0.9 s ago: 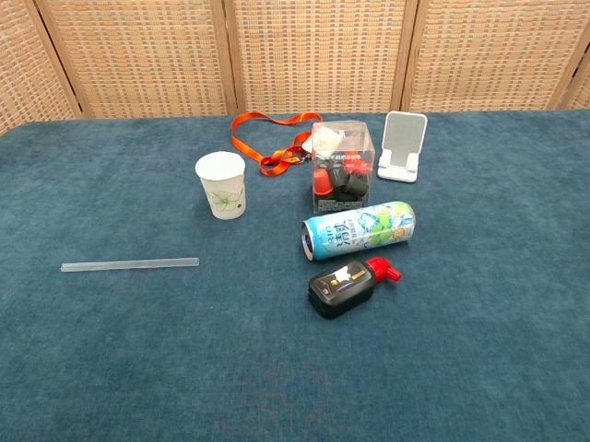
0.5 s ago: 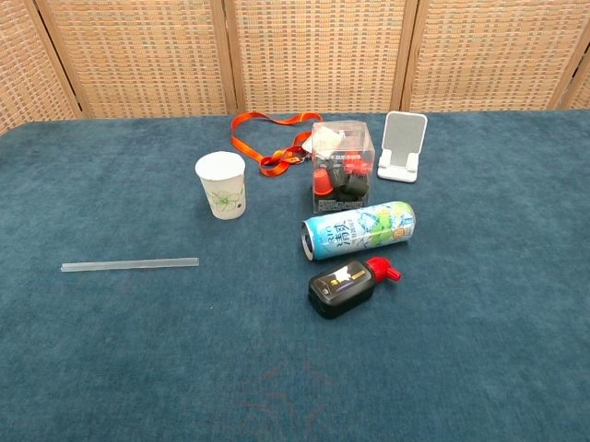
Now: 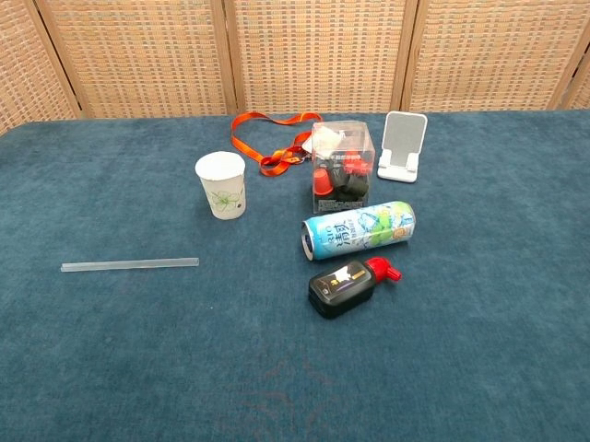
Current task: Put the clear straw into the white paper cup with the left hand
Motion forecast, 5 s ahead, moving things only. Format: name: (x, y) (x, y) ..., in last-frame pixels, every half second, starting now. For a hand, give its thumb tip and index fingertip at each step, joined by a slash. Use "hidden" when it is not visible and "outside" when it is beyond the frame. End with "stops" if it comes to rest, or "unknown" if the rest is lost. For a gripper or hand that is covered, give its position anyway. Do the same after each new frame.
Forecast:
clear plastic straw: (130, 264) (130, 264) (130, 264) (130, 264) (132, 264) (132, 265) (130, 260) (152, 185) (202, 103) (247, 91) (253, 116)
left robot hand: outside outside (62, 235)/(72, 215) (109, 257)/(114, 242) (120, 265)/(125, 252) (128, 271)/(130, 260) (129, 266)/(128, 257) (151, 194)/(147, 185) (202, 116)/(196, 108) (248, 104)/(241, 95) (255, 129)/(249, 120)

